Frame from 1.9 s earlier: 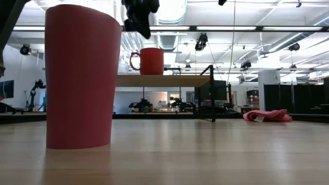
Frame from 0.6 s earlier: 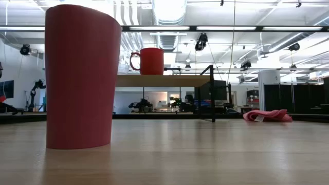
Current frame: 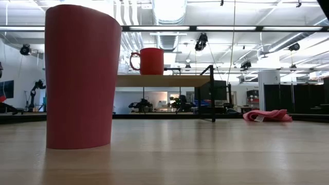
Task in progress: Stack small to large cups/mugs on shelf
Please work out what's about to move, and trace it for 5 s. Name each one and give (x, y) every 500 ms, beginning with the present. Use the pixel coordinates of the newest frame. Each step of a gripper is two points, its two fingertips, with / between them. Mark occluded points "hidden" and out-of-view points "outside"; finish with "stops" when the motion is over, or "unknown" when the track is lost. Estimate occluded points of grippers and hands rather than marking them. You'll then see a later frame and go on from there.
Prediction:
tall pink cup: (82, 77) (82, 77) (82, 77) (82, 77) (86, 75) (150, 51) (176, 28) (187, 29) (185, 44) (182, 51) (180, 54)
robot's right gripper: outside outside/(99, 5) outside/(99, 6) (106, 12)/(94, 19) (105, 28)/(105, 28) (154, 13)/(154, 13) outside (186, 9)/(186, 9) (181, 28)/(181, 28) (177, 36)/(177, 36) (176, 36)/(176, 36)

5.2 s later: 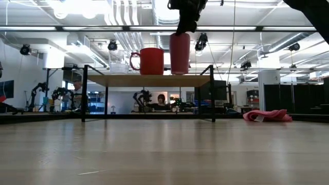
robot's right gripper: (176, 36)/(176, 36) (177, 39)/(177, 39) (176, 42)/(176, 42) (177, 43)/(177, 44) (178, 33)/(179, 35) (181, 18)/(183, 21) outside outside outside outside outside

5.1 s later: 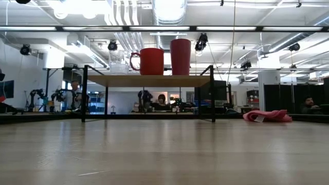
robot's left gripper: outside outside outside outside (83, 20)/(81, 16) (86, 34)/(85, 30) (87, 56)/(87, 53) stops
robot's right gripper: outside outside outside outside outside (268, 12)/(265, 17) (266, 21)/(263, 27) stops

